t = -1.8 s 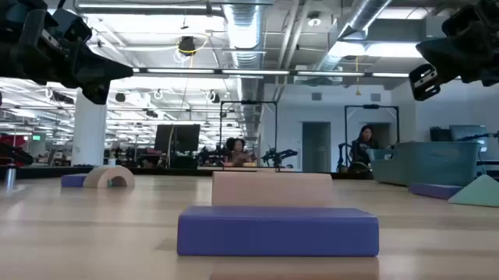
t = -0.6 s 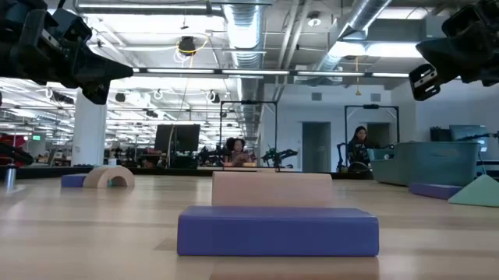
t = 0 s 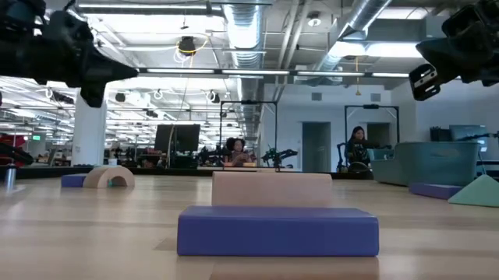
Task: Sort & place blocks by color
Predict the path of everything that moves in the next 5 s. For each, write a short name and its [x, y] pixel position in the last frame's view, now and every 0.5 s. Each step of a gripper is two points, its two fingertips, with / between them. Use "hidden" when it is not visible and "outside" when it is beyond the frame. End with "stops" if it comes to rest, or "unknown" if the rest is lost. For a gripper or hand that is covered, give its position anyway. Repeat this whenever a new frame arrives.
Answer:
purple flat block: [438, 191] [438, 191] [438, 191] [438, 191] [438, 191] [438, 191] [438, 191] [438, 191] [438, 191] [438, 191] [421, 177]
robot's left gripper: [137, 77]/[137, 77] [138, 79]/[138, 79] [139, 71]/[139, 71] [138, 73]/[138, 73] [133, 83]/[135, 76] [147, 46]/[149, 32] [172, 43]/[177, 35] [176, 67]/[183, 62] [180, 77]/[187, 71] [188, 81]/[193, 79] [190, 83]/[195, 79]
robot's right gripper: [421, 50]/[419, 51] [421, 50]/[419, 51] [418, 34]/[416, 35] [404, 14]/[403, 16] [386, 31]/[385, 32] [355, 1]/[354, 8] [322, 20]/[325, 33] [308, 73]/[317, 80] [351, 128]/[363, 131] [413, 166]/[437, 158] [413, 203]/[442, 200]

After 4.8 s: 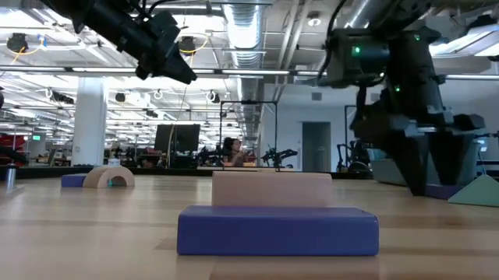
purple flat block: [438, 191] [395, 155] [367, 114] [391, 124] hidden hidden hidden hidden hidden hidden hidden
robot's left gripper: [190, 82]/[195, 79] [189, 83]/[195, 79] [189, 84]/[196, 77] [186, 87]/[194, 80] [183, 91]/[191, 84] [182, 94]/[189, 86] [182, 94]/[189, 88] [156, 113]/[164, 107] [154, 111]/[163, 105] stops
robot's right gripper: [423, 198]/[454, 192] [402, 187]/[410, 187] [358, 112]/[363, 114] [400, 149]/[406, 148] [406, 174]/[416, 172] [363, 131]/[379, 134] [279, 121]/[288, 125] [272, 157]/[274, 157] [276, 163]/[277, 163] [274, 175]/[274, 175] [298, 151]/[298, 151]

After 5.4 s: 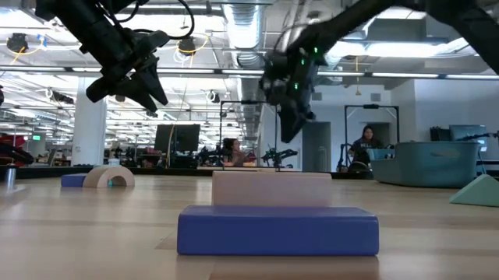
robot's left gripper: [157, 110]/[165, 104] [156, 109]/[165, 104] [156, 109]/[165, 104] [155, 107]/[164, 103] [154, 110]/[163, 106] [151, 112]/[160, 109] [151, 111]/[160, 108] [157, 109]/[166, 105] [149, 118]/[158, 113] [131, 125]/[140, 121] [133, 118]/[139, 115]
robot's right gripper: [282, 144]/[287, 145] [296, 174]/[304, 174] [305, 167]/[310, 167] [296, 167]/[315, 167] [299, 185]/[319, 185] [312, 161]/[316, 160] [383, 125]/[387, 124] [415, 164]/[426, 162] [401, 170]/[417, 167] [325, 121]/[340, 126] [240, 77]/[253, 89]

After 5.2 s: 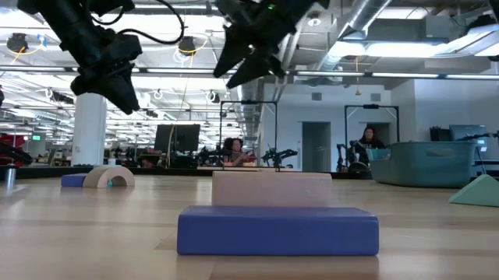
purple flat block: [278, 232] [278, 232] [278, 232] [278, 232] [274, 227] [268, 220] [277, 182] [297, 125] [324, 88] [373, 124] hidden
beige rectangular block: [272, 196] [272, 196] [272, 196] [272, 196] [260, 196] [240, 195] [231, 194] stops
robot's left gripper: [130, 112]/[136, 109] [152, 88]/[155, 81] [179, 55]/[183, 39] [153, 39]/[158, 11] [162, 34]/[165, 7] [157, 57]/[159, 34] [151, 95]/[153, 81] [176, 89]/[177, 78] [183, 80]/[185, 77] [158, 106]/[160, 105] [167, 95]/[173, 94]
robot's right gripper: [213, 75]/[226, 86] [232, 88]/[243, 98] [292, 73]/[295, 87] [302, 24]/[295, 51] [321, 207]/[303, 199] [270, 203]/[262, 193] [288, 228]/[275, 221] [339, 125]/[323, 136] [321, 83]/[321, 87] [393, 138]/[400, 136] [411, 164]/[420, 161]

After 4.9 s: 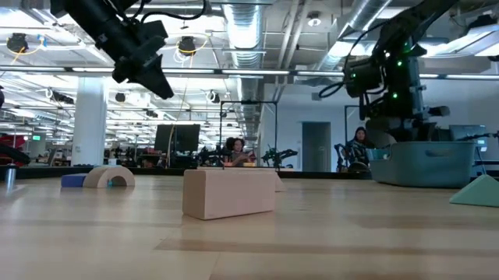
purple flat block: [79, 180] [79, 180] [79, 180] [79, 180] [79, 180] [79, 180] [79, 180] [79, 180] [79, 180] [79, 180] [90, 180]
beige arch block: [108, 177] [108, 177] [108, 177] [108, 177] [108, 177] [108, 177] [108, 177] [108, 177] [108, 177] [109, 177] [121, 177]
robot's left gripper: [167, 97]/[172, 96] [152, 106]/[160, 104] [126, 122]/[135, 120] [111, 129]/[119, 127] [87, 116]/[95, 114] [79, 113]/[87, 111] [83, 112]/[90, 110] [93, 109]/[100, 107] stops
robot's right gripper: [411, 161]/[419, 159] [401, 166]/[418, 161] [295, 121]/[313, 129] [204, 107]/[221, 118] [142, 107]/[161, 122] [93, 125]/[112, 133] [93, 129]/[108, 132] [128, 164]/[139, 164] [96, 141]/[109, 144] [68, 155]/[83, 152] [88, 180]/[99, 172]

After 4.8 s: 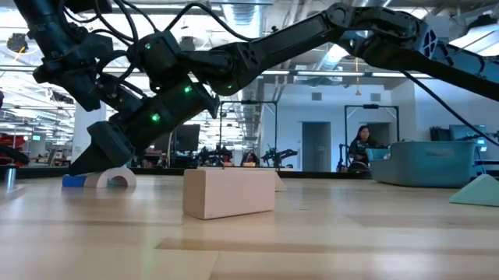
purple flat block: [80, 180] [105, 180] [106, 180] [108, 180] [108, 180] [108, 180] [105, 180] [103, 180] [103, 180] [108, 180] [128, 181]
beige arch block: [110, 177] [139, 177] [142, 177] [144, 177] [145, 177] [149, 175] [165, 177] [169, 177] stops
teal block: [111, 180] [126, 175] [126, 175] [126, 175] [126, 175] [126, 175] [126, 175] [126, 175] [133, 172] [147, 170] [174, 174]
robot's right gripper: [79, 180]/[91, 173] [120, 161]/[127, 156] [116, 143]/[128, 146] [92, 154]/[107, 157] [101, 164]/[120, 169] [101, 168]/[126, 170] [119, 184]/[141, 185] [133, 183]/[139, 184] [103, 166]/[116, 167] [114, 173]/[118, 173] [137, 173]/[139, 173]

